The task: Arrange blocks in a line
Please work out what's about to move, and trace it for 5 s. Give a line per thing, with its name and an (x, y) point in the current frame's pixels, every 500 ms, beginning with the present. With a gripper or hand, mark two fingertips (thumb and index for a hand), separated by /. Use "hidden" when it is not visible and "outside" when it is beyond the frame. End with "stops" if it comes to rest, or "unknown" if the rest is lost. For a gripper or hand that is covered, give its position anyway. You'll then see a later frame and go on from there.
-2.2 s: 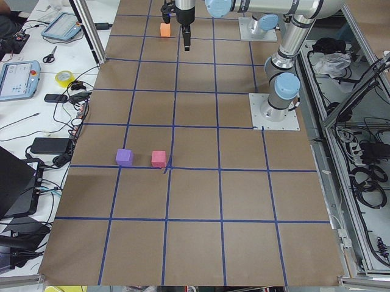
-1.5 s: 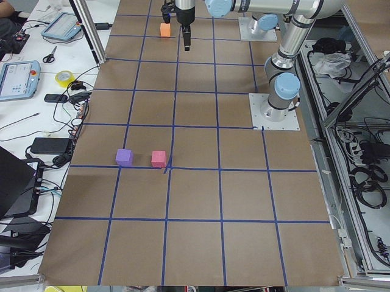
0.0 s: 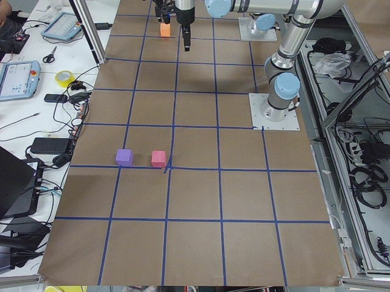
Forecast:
orange block: (165, 30) (165, 30) (165, 30) (164, 39) (163, 52) (163, 61) stops
robot's left gripper: (187, 51)/(186, 39) (187, 51)/(185, 39) (187, 51)/(185, 39) (187, 51)/(185, 39) (187, 52)/(185, 39) (187, 52)/(186, 39) (187, 52)/(186, 39) (187, 52)/(186, 39) (187, 51)/(186, 39) (180, 54)/(178, 42) (165, 59)/(165, 48)
robot's right gripper: (160, 21)/(162, 13) (166, 32)/(168, 25) (165, 35)/(166, 28) (161, 35)/(163, 30) (162, 52)/(164, 47) (162, 66)/(163, 61) (163, 65)/(165, 59) (164, 65)/(166, 60) (163, 64)/(165, 56) (159, 40)/(161, 33) (161, 6)/outside

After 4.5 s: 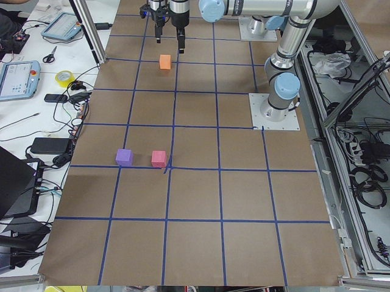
orange block: (165, 62) (165, 62) (165, 62) (165, 62) (165, 62) (159, 69) (152, 77) (145, 86) (137, 113) (130, 138) (133, 146)
human hand on the right: outside outside outside (302, 24)/(300, 29) (312, 33)/(309, 38) (317, 39)/(313, 43) (321, 43)/(317, 47) (325, 47)/(321, 50) (324, 46)/(321, 48) (324, 44)/(321, 47) outside
robot's left gripper: (181, 54)/(180, 41) (166, 59)/(166, 47) (161, 61)/(161, 51) (164, 62)/(165, 52) (165, 67)/(167, 57) (165, 68)/(167, 62) (160, 69)/(161, 63) (147, 92)/(146, 86) (135, 118)/(134, 110) (131, 146)/(132, 138) (132, 161)/(133, 152)
robot's right gripper: (159, 43)/(161, 35) (161, 8)/(163, 1) outside outside outside stops

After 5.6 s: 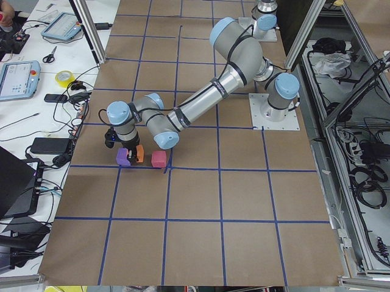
robot's left gripper: (136, 160)/(138, 151) (136, 161)/(138, 152) (137, 161)/(139, 152) (140, 163)/(142, 154) (141, 164)/(143, 155) (139, 165)/(142, 149) (147, 147)/(151, 131) (171, 118)/(171, 103) (176, 73)/(173, 61) (185, 44)/(182, 33) (187, 40)/(185, 28)

